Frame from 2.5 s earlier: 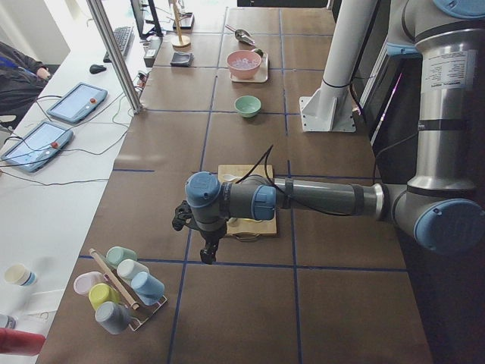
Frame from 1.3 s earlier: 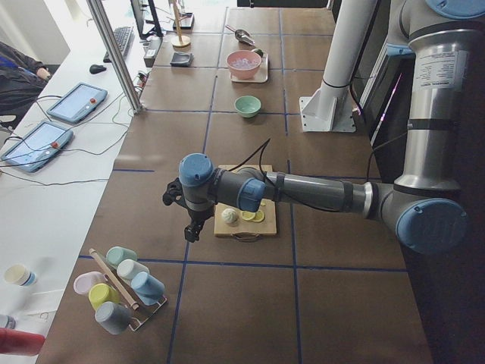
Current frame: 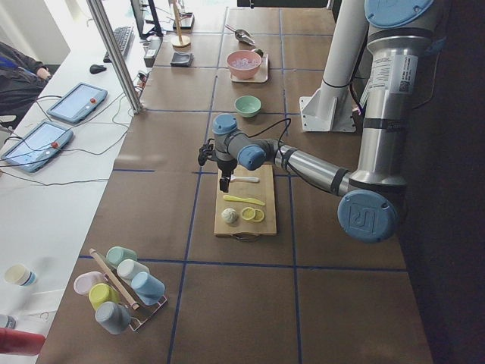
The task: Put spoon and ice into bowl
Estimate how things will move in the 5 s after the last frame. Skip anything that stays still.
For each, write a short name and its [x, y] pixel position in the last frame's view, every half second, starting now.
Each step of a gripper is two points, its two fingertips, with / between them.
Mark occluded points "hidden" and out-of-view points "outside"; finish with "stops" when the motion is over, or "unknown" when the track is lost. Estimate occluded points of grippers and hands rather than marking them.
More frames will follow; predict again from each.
white plastic spoon: [239, 179] [239, 179] [239, 179] [239, 179] [241, 173] [243, 156] [246, 140] [249, 126] [253, 113] [254, 106] [252, 108]
robot's left gripper: [226, 192]/[231, 175] [237, 187]/[241, 171] [239, 187]/[244, 172] [242, 187]/[247, 173] [245, 182]/[246, 178] [245, 175]/[246, 172] [248, 147]/[250, 144] [260, 122]/[262, 120] [260, 111]/[262, 108] [257, 109]/[260, 105] [249, 111]/[257, 99]

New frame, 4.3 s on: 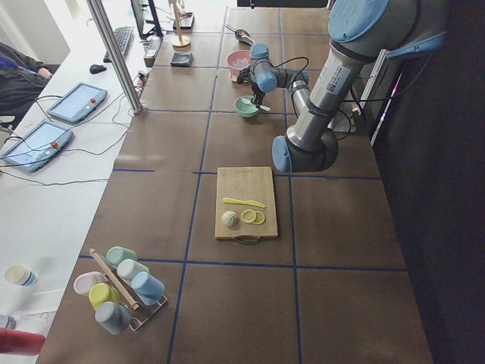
robot's left gripper: [258, 108]/[260, 106] [253, 110]/[260, 101] [243, 118]/[251, 106] [233, 139]/[240, 124] [223, 172]/[229, 154] [226, 229]/[232, 206] [230, 254]/[234, 228] [230, 252]/[234, 226] stops
robot's right gripper: [253, 9]/[253, 3] [253, 9]/[253, 3] [253, 9]/[252, 3] [252, 9]/[251, 3] [251, 9]/[249, 3] [248, 8]/[246, 3] [243, 11]/[242, 6] [236, 25]/[234, 20] [235, 48]/[231, 41] [243, 61]/[238, 53] [247, 64]/[242, 57]

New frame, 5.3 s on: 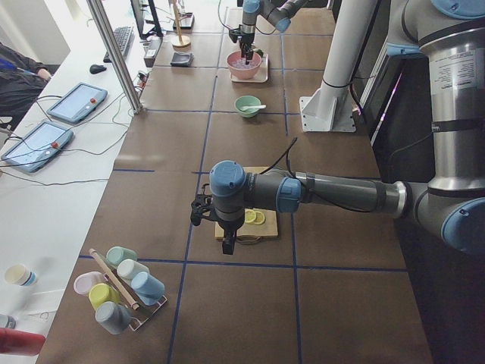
clear ice cube: [247, 64] [247, 62] [247, 67] [247, 72] [246, 79] [247, 101] [247, 105] [246, 109] stops
robot's right gripper: [248, 65]/[244, 58] [248, 64]/[246, 61] [248, 63]/[246, 61] [247, 64]/[247, 62] [247, 80]/[248, 78] [248, 102]/[249, 100] [249, 106]/[251, 103] [247, 108]/[253, 99] [244, 105]/[249, 96] [231, 91]/[237, 82] [222, 59]/[225, 50]

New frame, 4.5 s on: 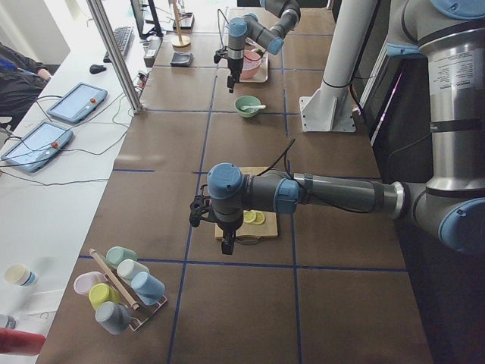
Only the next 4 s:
robot's left gripper: [230, 250]/[235, 224] [232, 253]/[238, 227] [233, 261]/[239, 234] stops
robot's right gripper: [232, 93]/[238, 84] [223, 62]/[226, 54] [221, 34]/[221, 25] [232, 13]/[229, 6] [248, 2]/outside [255, 1]/outside stops

